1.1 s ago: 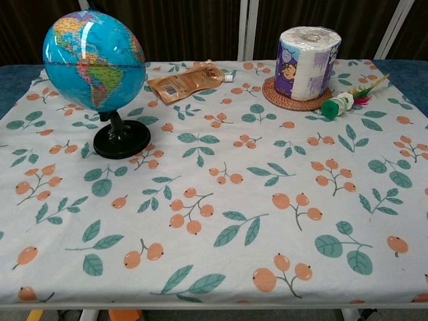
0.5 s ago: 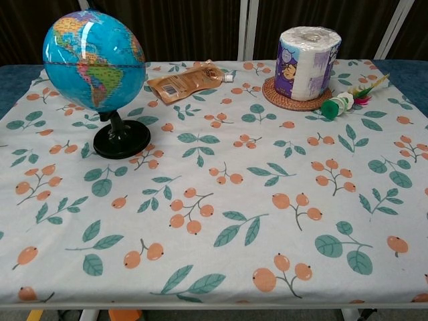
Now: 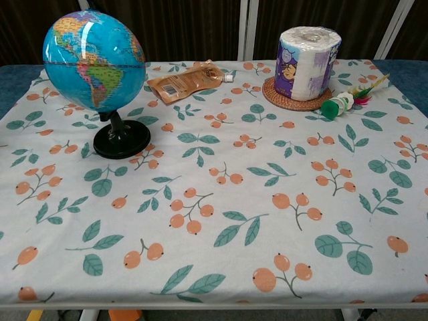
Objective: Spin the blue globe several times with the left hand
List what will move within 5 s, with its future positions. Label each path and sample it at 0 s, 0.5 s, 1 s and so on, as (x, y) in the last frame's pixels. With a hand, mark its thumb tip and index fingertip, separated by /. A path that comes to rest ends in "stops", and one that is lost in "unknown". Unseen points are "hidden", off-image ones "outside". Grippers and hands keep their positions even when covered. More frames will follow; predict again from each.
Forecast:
left black robot hand: outside outside (8, 4)/(50, 43) (34, 11)/(75, 53) (45, 16)/(85, 58) (33, 14)/(72, 56) (11, 16)/(47, 55) (1, 7)/(24, 35) (12, 1)/(44, 25) (36, 5)/(75, 40) (56, 13)/(92, 57)

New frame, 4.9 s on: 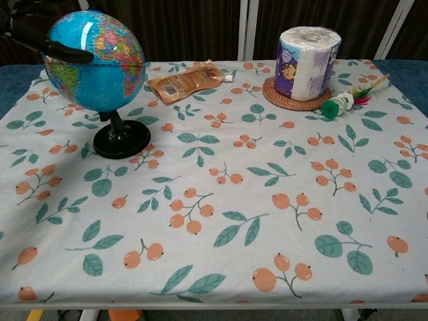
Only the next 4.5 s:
left black robot hand: (56, 13)/(92, 58) (53, 12)/(90, 56) (25, 15)/(64, 58) (0, 24)/(13, 60) (0, 3)/(16, 30) (40, 5)/(77, 45) (56, 13)/(93, 57) (28, 13)/(68, 54) outside outside

